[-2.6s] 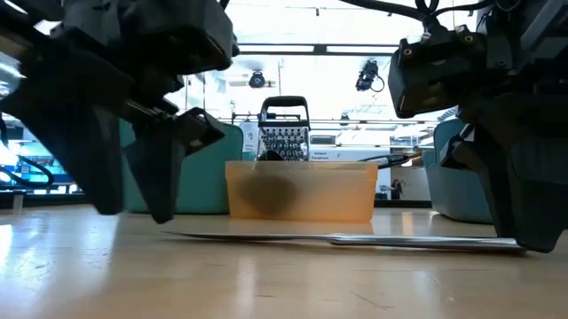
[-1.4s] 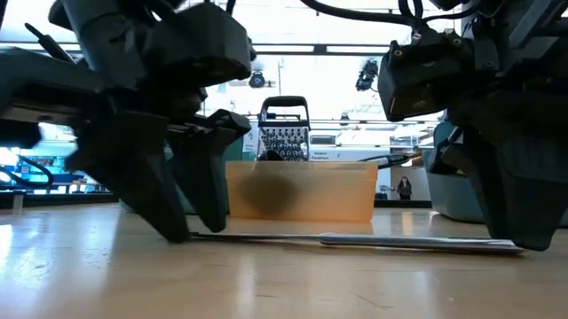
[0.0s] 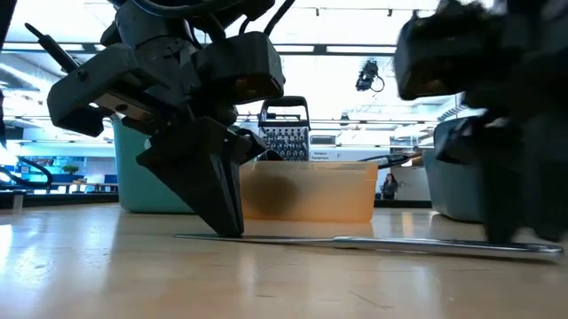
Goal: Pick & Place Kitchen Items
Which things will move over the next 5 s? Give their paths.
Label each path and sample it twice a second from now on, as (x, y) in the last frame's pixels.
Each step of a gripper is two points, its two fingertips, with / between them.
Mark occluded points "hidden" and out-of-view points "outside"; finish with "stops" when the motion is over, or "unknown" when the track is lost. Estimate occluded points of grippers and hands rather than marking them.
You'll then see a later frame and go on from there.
silver table knife: (373, 245) (373, 245) (372, 245) (370, 245) (368, 245) (370, 246) (380, 246) (383, 246) (383, 246) (405, 246) (435, 246)
robot's left gripper: (200, 275)/(195, 276) (201, 276)/(197, 277) (199, 276)/(197, 276) (200, 276)/(197, 276) (215, 252)/(212, 252) (195, 222)/(191, 222) (187, 226)/(184, 226) (174, 225)/(170, 225) (190, 228)/(189, 228) (244, 244)/(243, 244) (284, 240)/(283, 240)
robot's right gripper: (549, 237)/(501, 247) (566, 266)/(513, 262) (562, 308)/(523, 294) (544, 303)/(522, 295) (541, 302)/(519, 294) outside/(553, 291) (503, 203)/(473, 209) (393, 165)/(379, 177) (402, 171)/(387, 182) (393, 169)/(380, 179) (494, 153)/(458, 173)

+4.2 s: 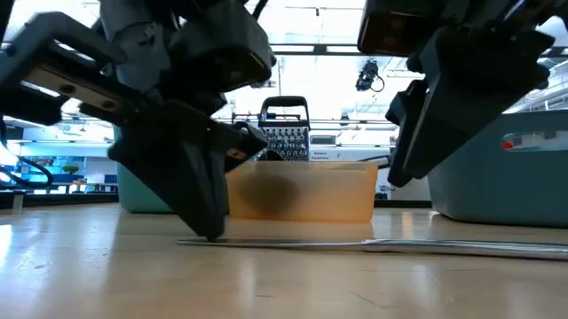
silver table knife: (383, 246) (420, 246) (437, 246) (439, 246) (437, 245) (424, 241) (415, 238) (408, 237) (409, 237) (411, 238) (405, 236)
robot's left gripper: (213, 237)/(211, 237) (272, 246)/(271, 246) (283, 240)/(283, 240) (300, 226)/(299, 226) (293, 231)/(292, 231) (291, 232)/(290, 232) (286, 232)/(285, 232) (281, 233)/(279, 234) (278, 236)/(277, 236) stops
robot's right gripper: (411, 172)/(395, 184) (409, 169)/(392, 180) outside/(535, 136) outside outside (516, 283)/(513, 281) (477, 229)/(475, 229) (448, 166)/(424, 166) (467, 223)/(429, 217) (458, 253)/(434, 245) (449, 269)/(442, 265)

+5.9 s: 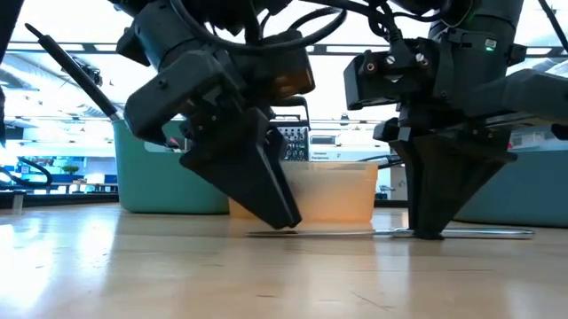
silver table knife: (393, 233) (385, 231) (387, 230) (388, 222) (396, 204) (404, 186) (419, 140) (433, 71) (449, 48) (480, 90) hidden
robot's left gripper: (298, 222)/(289, 225) (288, 229)/(276, 235) (288, 229)/(278, 234) (292, 227)/(284, 232) (304, 208)/(294, 213) (301, 201)/(291, 205) (230, 144)/(212, 145) (184, 131)/(163, 125) stops
robot's right gripper: (430, 263)/(425, 259) (416, 240)/(411, 236) (418, 236)/(413, 233) (415, 231)/(411, 228) (428, 232)/(423, 228) (414, 186)/(409, 184) (452, 182)/(446, 180) (444, 72)/(441, 73) (440, 31)/(441, 33) (494, 100)/(496, 99) (485, 124)/(488, 123)

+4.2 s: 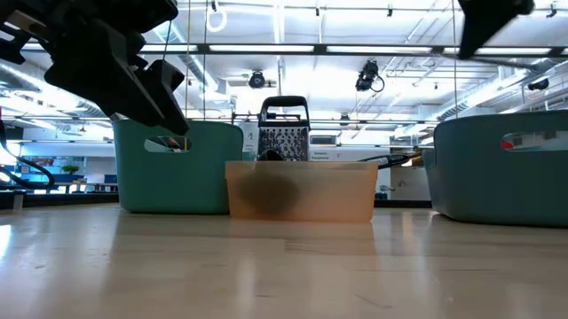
silver table knife: (461, 58) (493, 112) hidden hidden hidden hidden hidden hidden hidden hidden hidden
robot's right gripper: (459, 59)/(461, 60) (493, 114)/(495, 114) (486, 125)/(489, 125) (502, 157)/(506, 156) (518, 181)/(521, 181) (518, 193)/(522, 193) (516, 209)/(520, 209) (517, 219)/(521, 218) (516, 219)/(528, 215) (490, 158)/(494, 156) (459, 85)/(460, 85)

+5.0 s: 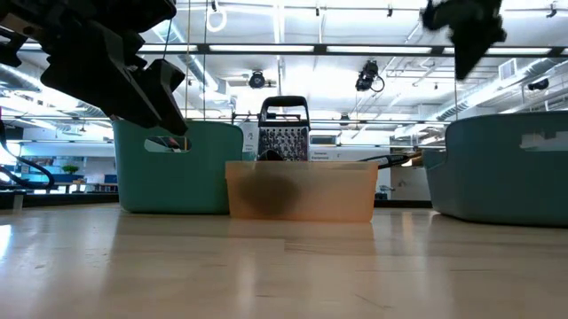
robot's left gripper: (185, 131)/(159, 126) (185, 131)/(160, 126) (185, 131)/(160, 126) (191, 130)/(171, 126) (175, 82)/(171, 82) outside outside outside outside (136, 14)/(136, 14) (147, 52)/(147, 52)
robot's right gripper: (459, 85)/(460, 85) (458, 1)/(458, 2) (458, 7)/(458, 8) (455, 44)/(455, 44) (459, 32)/(458, 33) (462, 20)/(462, 21) (470, 5)/(469, 6) outside (476, 5)/(476, 5) (459, 37)/(459, 37) (455, 47)/(455, 47)

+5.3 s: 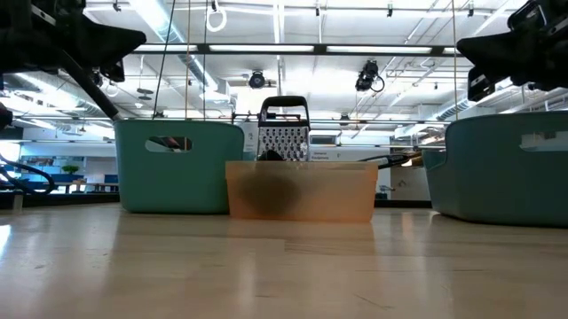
robot's left gripper: (143, 39)/(143, 39) (145, 39)/(145, 39) (138, 30)/(135, 28) (147, 37)/(145, 35) stops

